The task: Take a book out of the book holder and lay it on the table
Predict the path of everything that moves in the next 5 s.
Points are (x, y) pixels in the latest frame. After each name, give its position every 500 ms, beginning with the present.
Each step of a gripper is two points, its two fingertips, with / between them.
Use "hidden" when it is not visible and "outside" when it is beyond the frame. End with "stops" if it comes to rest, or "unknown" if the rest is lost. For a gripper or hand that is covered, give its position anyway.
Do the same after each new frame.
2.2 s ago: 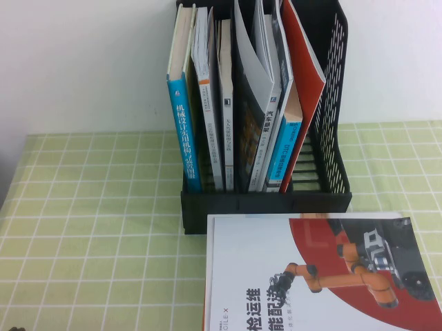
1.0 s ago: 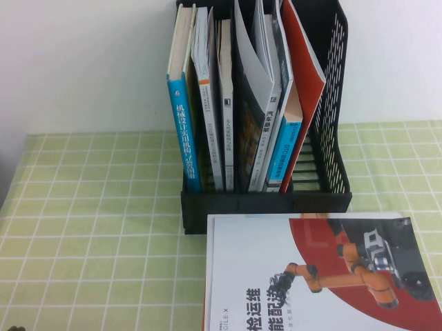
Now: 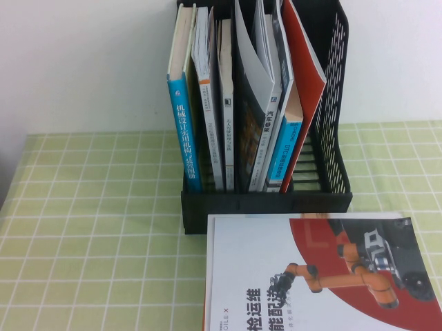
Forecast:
red and white booklet: (299, 93) (299, 93) (299, 93) (299, 93) (299, 93) (299, 93) (305, 92) (310, 84) (327, 78) (350, 150) (368, 257)
robot's left gripper: outside outside (3, 130)/(3, 130) (164, 144)/(164, 144) (294, 91)/(294, 91) (300, 94)/(300, 94) (290, 98)/(290, 98) (288, 100)/(288, 100) (278, 81)/(278, 81) (109, 14)/(109, 14) (34, 203)/(34, 203)
robot's right gripper: outside outside outside outside (410, 108)/(416, 106) (332, 112)/(350, 104) (305, 95)/(324, 89) (295, 88)/(296, 87) outside (358, 90)/(358, 88) (391, 213)/(391, 211)

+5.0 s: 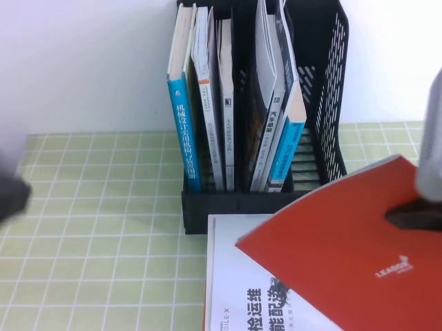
red and white booklet: (369, 262) (348, 200) (318, 267) (321, 279) stops
robot's left gripper: (29, 186)/(29, 186) (74, 273)/(74, 273) (76, 271)/(76, 271) (75, 271)/(75, 271) (73, 285)/(73, 285) (66, 324)/(66, 324) outside outside outside outside outside
robot's right gripper: (392, 215)/(392, 213) (345, 170)/(345, 169) (265, 261)/(265, 260) outside/(265, 300) outside outside outside outside stops

